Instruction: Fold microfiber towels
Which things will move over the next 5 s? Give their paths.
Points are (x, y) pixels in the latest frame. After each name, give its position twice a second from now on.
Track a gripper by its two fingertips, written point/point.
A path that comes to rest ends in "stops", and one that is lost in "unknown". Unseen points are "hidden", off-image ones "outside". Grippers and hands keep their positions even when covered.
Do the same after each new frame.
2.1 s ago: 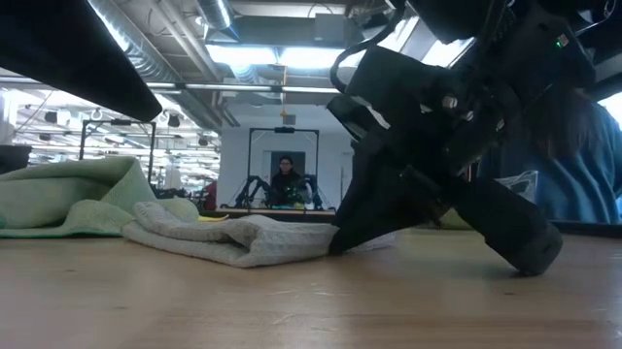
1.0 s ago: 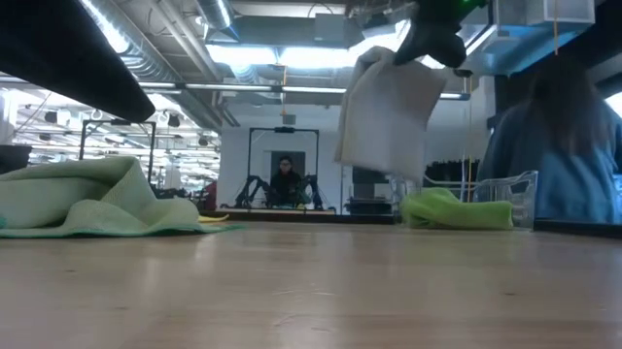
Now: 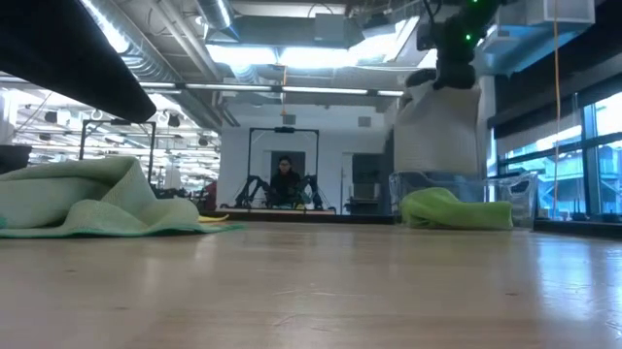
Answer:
grey microfiber towel: (437, 128) (455, 168) (445, 164) (443, 159) (442, 161) (441, 162) (440, 162) (439, 162) (436, 160) (433, 159) (429, 158)
robot's left gripper: (143, 107)/(144, 111) (143, 107)/(144, 111) (154, 104)/(156, 108) (284, 53)/(293, 57) (340, 30)/(352, 47) (505, 73)/(523, 70) (453, 133)/(457, 138) (404, 98)/(408, 100) (393, 89)/(400, 98) (388, 87)/(395, 93) (384, 100)/(393, 106)
robot's right gripper: (434, 88)/(434, 87) (460, 147)/(460, 147) (441, 117)/(441, 117) (439, 111)/(438, 110) (439, 118)/(439, 118) (436, 119)/(436, 119) (435, 120)/(435, 119) (434, 119)/(434, 119) (428, 117)/(428, 117) (422, 115)/(422, 115) (417, 112)/(417, 112)

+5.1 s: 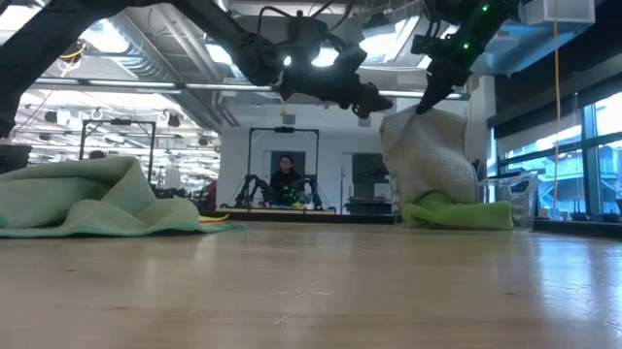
grey microfiber towel: (429, 158) (428, 157) (427, 157) (427, 157) (427, 157) (427, 158) (426, 159) (426, 159) (427, 157) (422, 143) (432, 143)
robot's left gripper: (383, 99)/(392, 105) (400, 97)/(408, 99) (396, 111)/(405, 117) (389, 118)/(398, 124) (396, 118)/(401, 122) (401, 119)/(401, 119) (400, 120)/(400, 120) (399, 120)/(399, 120) (401, 119)/(401, 119) (395, 93)/(395, 93) (415, 104)/(415, 104)
robot's right gripper: (416, 112)/(416, 112) (414, 111)/(415, 110) (413, 110)/(413, 110) (416, 112)/(415, 112) (416, 112)/(416, 112) (421, 116)/(421, 116) (436, 136)/(437, 134) (447, 144)/(448, 139) (445, 136)/(445, 136) (443, 113)/(444, 112) (463, 116)/(463, 115)

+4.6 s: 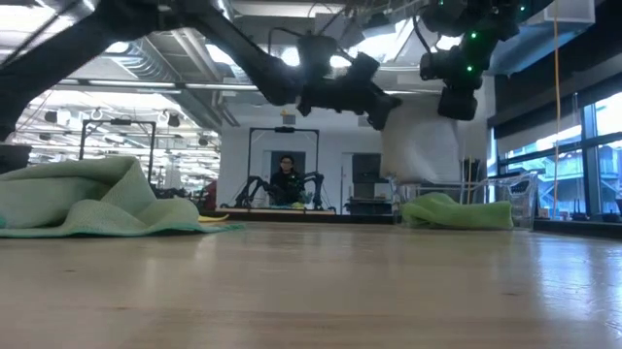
grey microfiber towel: (421, 140) (435, 144) (437, 150) (437, 154) (443, 162) (449, 169) (447, 174) (438, 178) (433, 182) (433, 181) (432, 188)
robot's left gripper: (400, 101)/(400, 101) (414, 108)/(414, 108) (411, 115)/(411, 115) (411, 117)/(411, 117) (418, 137)/(418, 137) (424, 152)/(424, 152) (425, 147)/(425, 147) (409, 153)/(409, 154) (406, 152)/(407, 153) (401, 153)/(401, 154) (407, 149)/(408, 154)
robot's right gripper: (447, 111)/(447, 111) (463, 119)/(463, 118) (464, 122)/(464, 122) (465, 125)/(465, 124) (474, 144)/(475, 143) (483, 153)/(483, 153) (475, 154)/(475, 154) (466, 184)/(466, 183) (469, 189)/(470, 189) (480, 191)/(481, 190) (482, 191)/(483, 190)

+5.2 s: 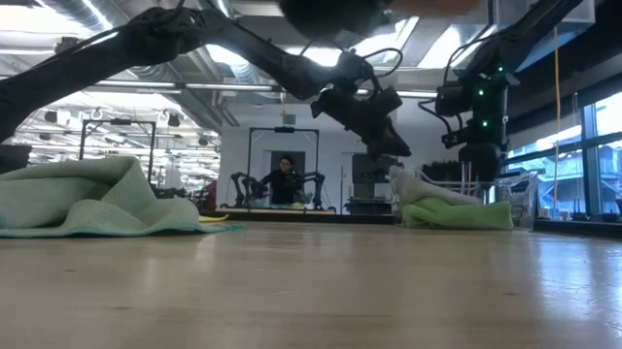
grey microfiber towel: (432, 193) (432, 193) (432, 193) (452, 199) (460, 204) stops
clear plastic bin: (465, 201) (465, 201) (465, 201) (477, 201) (481, 201) stops
lime green towel: (455, 214) (455, 214) (455, 214) (478, 216) (485, 216) stops
robot's left gripper: (407, 149)/(409, 154) (387, 155)/(389, 160) (363, 151)/(365, 152) (357, 159)/(359, 159) (357, 159)/(359, 159) (357, 162)/(359, 161) (360, 149)/(362, 149) (361, 140)/(362, 140) (308, 130)/(308, 130) (259, 153)/(259, 153) (196, 154)/(195, 155)
robot's right gripper: (484, 189)/(485, 187) (457, 178)/(458, 177) (417, 170)/(417, 170) (454, 214)/(454, 213) (430, 180)/(431, 180) (426, 200)/(426, 200) (418, 146)/(418, 146) (403, 148)/(403, 148) (387, 133)/(386, 133) (360, 115)/(358, 116) (337, 168)/(326, 164)

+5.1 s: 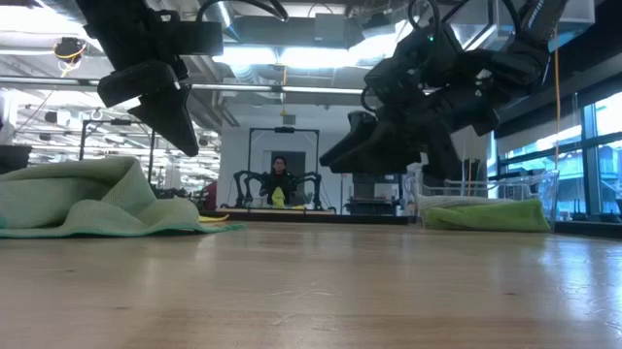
pale green towel with teal trim: (92, 202) (92, 202) (94, 202) (118, 206) (129, 207) (129, 207) (129, 207) (129, 207) (129, 207) (131, 207) (177, 185)
robot's left gripper: (196, 153)/(195, 156) (197, 201)/(195, 211) (194, 231)/(192, 243) (275, 225)/(281, 228) (306, 164)/(312, 158) (202, 175)/(201, 178) (171, 174)/(168, 181) (177, 167)/(176, 176) (178, 166)/(177, 175) (174, 164)/(172, 174) (161, 163)/(158, 174)
robot's right gripper: (332, 168)/(322, 161) (348, 190)/(334, 183) (357, 203)/(342, 196) (348, 200)/(338, 193) (353, 207)/(342, 200) (308, 200)/(300, 184) (291, 218)/(283, 207) (302, 222)/(295, 217) (289, 234)/(285, 230) (306, 240)/(305, 240) (348, 110)/(348, 110)

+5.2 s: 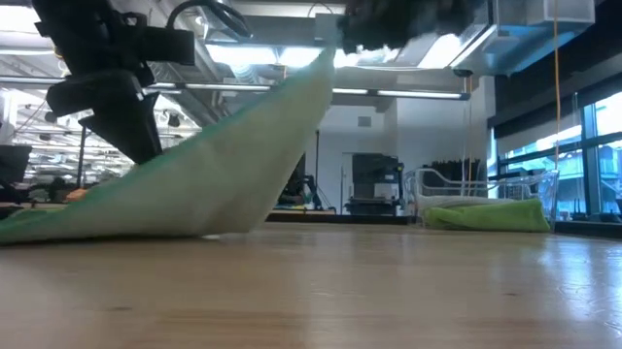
pale green towel with teal trim: (199, 174) (245, 193) (291, 211) (319, 222) (320, 222) (321, 222) (321, 222) (321, 222) (321, 221) (313, 220) (301, 219)
robot's left gripper: (160, 163)/(156, 173) (154, 162)/(148, 172) (154, 161)/(148, 172) (152, 160)/(146, 172) (155, 156)/(150, 169) (162, 138)/(162, 153) (172, 130)/(173, 144) (175, 127)/(177, 141) stops
robot's right gripper: (346, 36)/(346, 36) (371, 43)/(370, 43) (502, 157)/(500, 158) (500, 207)/(496, 208) (393, 132)/(385, 136) (295, 160)/(290, 167) (260, 169)/(256, 178) (257, 176)/(252, 188) (251, 185)/(248, 189) (267, 151)/(267, 151) (347, 198)/(347, 198)

